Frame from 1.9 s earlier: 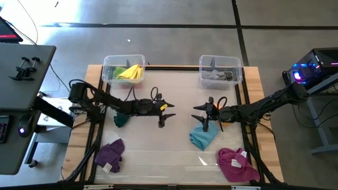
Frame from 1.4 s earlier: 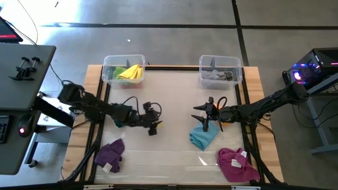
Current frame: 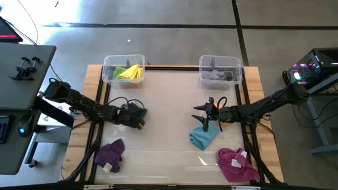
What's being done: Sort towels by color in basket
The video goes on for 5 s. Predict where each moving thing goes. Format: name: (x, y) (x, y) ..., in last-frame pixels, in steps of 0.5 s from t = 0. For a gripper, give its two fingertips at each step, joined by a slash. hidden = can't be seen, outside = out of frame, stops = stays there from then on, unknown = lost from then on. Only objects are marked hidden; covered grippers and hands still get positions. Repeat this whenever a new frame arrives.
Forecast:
dark green towel: (127, 115) (160, 106) (170, 106) (178, 113) (177, 113) (189, 99) (204, 81) (218, 69) (218, 70) (215, 70) (213, 70)
robot's left gripper: (141, 115)/(142, 115) (161, 110)/(161, 110) (167, 111)/(167, 112) (176, 119)/(176, 119) (177, 119)/(177, 120) (177, 114)/(177, 120) (174, 111)/(175, 117) stops
robot's right gripper: (192, 115)/(194, 108) (192, 115)/(193, 108) (191, 116)/(192, 109) (184, 123)/(184, 116) (177, 122)/(177, 116) (180, 114)/(180, 114) (206, 82)/(207, 81) (219, 69)/(219, 69) (218, 70)/(220, 70) (217, 69)/(223, 66) (203, 86)/(207, 81)

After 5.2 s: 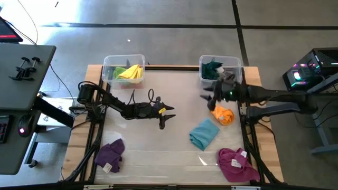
orange towel: (222, 115) (222, 115) (222, 115) (221, 114) (220, 114) (217, 111) (201, 110) (191, 113) (189, 116) stops
robot's left gripper: (174, 109)/(176, 115) (174, 110)/(176, 116) (174, 110)/(176, 116) (174, 110)/(176, 116) (174, 110)/(176, 116) (175, 112)/(176, 118) (177, 119)/(177, 126) (180, 117)/(179, 124) (179, 111)/(180, 117) (180, 111)/(180, 119) (185, 111)/(186, 119)
robot's right gripper: (201, 96)/(203, 90) (211, 113)/(214, 107) (221, 112)/(226, 107) (219, 117)/(224, 112) (218, 117)/(221, 114) (215, 116)/(216, 116) (196, 113)/(196, 113) (189, 115)/(189, 115) stops

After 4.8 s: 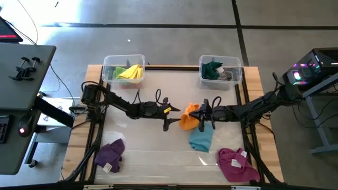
orange towel: (189, 117) (189, 117) (185, 115) (178, 111) (176, 110) (178, 110) (170, 102) (151, 78) (133, 64) (128, 68) (126, 69)
robot's left gripper: (181, 111)/(181, 119) (186, 110)/(187, 117) (182, 113)/(182, 113) (167, 102)/(167, 102) (169, 108)/(170, 114) (166, 107)/(167, 114) (163, 110)/(163, 111) (143, 74)/(143, 74) (123, 65)/(123, 65) (123, 66)/(124, 68) (117, 62)/(121, 66)

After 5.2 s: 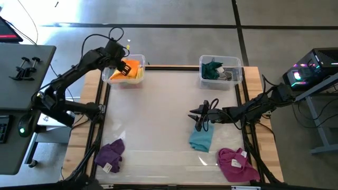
light blue towel: (201, 137) (201, 137) (201, 137) (201, 137) (201, 137) (201, 137) (201, 137) (201, 137) (201, 137) (197, 131) (192, 121)
robot's left gripper: (119, 62)/(123, 65) (128, 72)/(128, 72) (125, 66)/(125, 66) (148, 82)/(148, 82) (161, 107)/(161, 107) (165, 119)/(165, 119) (165, 121)/(165, 121) (164, 121)/(164, 121) (165, 122)/(165, 122) (166, 121)/(166, 122) (172, 120)/(171, 127)
robot's right gripper: (188, 115)/(190, 112) (188, 115)/(190, 112) (188, 115)/(190, 112) (188, 115)/(190, 112) (188, 115)/(189, 112) (187, 115)/(188, 112) (192, 128)/(192, 124) (210, 135)/(210, 131) (211, 137)/(212, 129) (201, 136)/(203, 129) (197, 119)/(197, 118)

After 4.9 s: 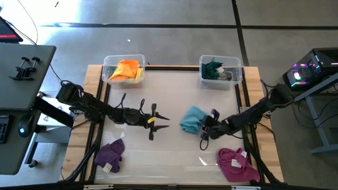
light blue towel: (193, 120) (189, 121) (185, 122) (181, 123) (160, 99) (138, 74) (126, 67) (124, 70) stops
robot's left gripper: (170, 120)/(170, 125) (178, 117)/(177, 125) (187, 118)/(186, 126) (185, 121)/(185, 126) (177, 116)/(177, 117) (149, 76)/(149, 77) (125, 57)/(126, 58) (123, 60)/(129, 63) (122, 63)/(127, 66) (118, 59)/(126, 64) (122, 64)/(128, 67)
robot's right gripper: (198, 122)/(199, 120) (188, 117)/(188, 117) (185, 123)/(185, 122) (185, 122)/(185, 122) (189, 122)/(190, 118) (191, 118)/(192, 114) stops

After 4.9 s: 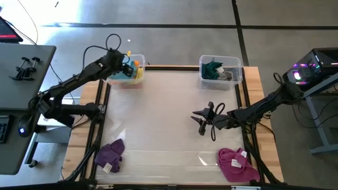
dark purple towel: (110, 156) (110, 156) (110, 156) (110, 156) (110, 156) (110, 156) (110, 156) (110, 155) (117, 149) (148, 128) (177, 121)
robot's left gripper: (120, 62)/(127, 66) (127, 69)/(132, 72) (124, 60)/(130, 64) (150, 79)/(151, 87) (157, 107)/(158, 116) (140, 126)/(142, 134) (118, 148)/(122, 155) (108, 159)/(113, 166) (115, 152)/(117, 157) (149, 131)/(149, 132) (176, 122)/(176, 123)
robot's right gripper: (191, 116)/(193, 113) (191, 117)/(193, 113) (191, 117)/(193, 113) (191, 117)/(193, 113) (191, 117)/(193, 113) (195, 114)/(197, 110) (206, 107)/(208, 103) (195, 106)/(197, 102) (195, 107)/(196, 103) (194, 110)/(196, 106) (191, 117)/(192, 114)

